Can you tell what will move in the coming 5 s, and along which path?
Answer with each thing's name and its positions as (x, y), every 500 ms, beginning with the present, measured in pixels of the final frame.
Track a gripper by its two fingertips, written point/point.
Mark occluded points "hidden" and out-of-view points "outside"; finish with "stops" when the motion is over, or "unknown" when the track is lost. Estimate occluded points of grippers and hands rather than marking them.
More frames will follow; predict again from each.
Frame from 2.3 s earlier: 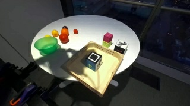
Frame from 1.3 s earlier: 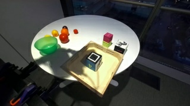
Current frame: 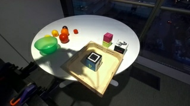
gripper: outside outside outside outside outside outside outside outside outside (63, 1)/outside outside

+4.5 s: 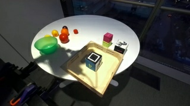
gripper: (64, 1)/outside (72, 0)/outside (75, 3)/outside (79, 3)/outside (85, 3)/outside (89, 3)/outside (92, 5)/outside (95, 2)/outside (98, 6)/outside (100, 12)/(84, 5) (100, 18)/(85, 11)

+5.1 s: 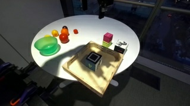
gripper: (100, 19)/(85, 12) (100, 25)/(86, 17) (100, 31)/(87, 22) (100, 32)/(87, 24) (100, 32)/(87, 24) (100, 38)/(88, 30) (102, 45)/(90, 36) (101, 48)/(90, 40) (103, 47)/(92, 39) (106, 45)/(95, 37) (105, 47)/(93, 40)

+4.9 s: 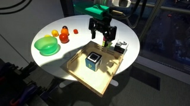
gripper: (105, 46)/(94, 39) (103, 50)/(92, 42) (100, 53)/(89, 46) (99, 55)/(88, 48) (99, 57)/(88, 49) (98, 60)/(88, 52) (100, 58)/(89, 51) (107, 54)/(96, 47) (107, 53)/(96, 48) (105, 54)/(94, 49) (103, 55)/(92, 50)

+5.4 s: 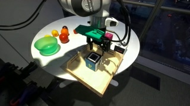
soft cube with number 4: (94, 61) (94, 61) (94, 61) (93, 61) (93, 61) (93, 61) (93, 61) (93, 61) (93, 60) (94, 56) (94, 52)
gripper: (103, 55)/(92, 50) (103, 55)/(92, 50) (103, 55)/(92, 50) (101, 58)/(90, 52) (100, 60)/(89, 54) (100, 60)/(89, 55) (98, 60)/(91, 56) (96, 59)/(92, 57) (96, 59)/(93, 57) (97, 53)/(94, 52) (96, 49)/(93, 48)

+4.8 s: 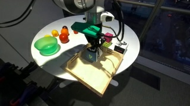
soft cube with number 4: (94, 53) (92, 51) (90, 51) (88, 49) (88, 47) (88, 45) stops
gripper: (97, 50)/(94, 49) (95, 48)/(92, 46) (91, 48)/(88, 47) (91, 44)/(88, 43) (90, 41)/(87, 39) stops

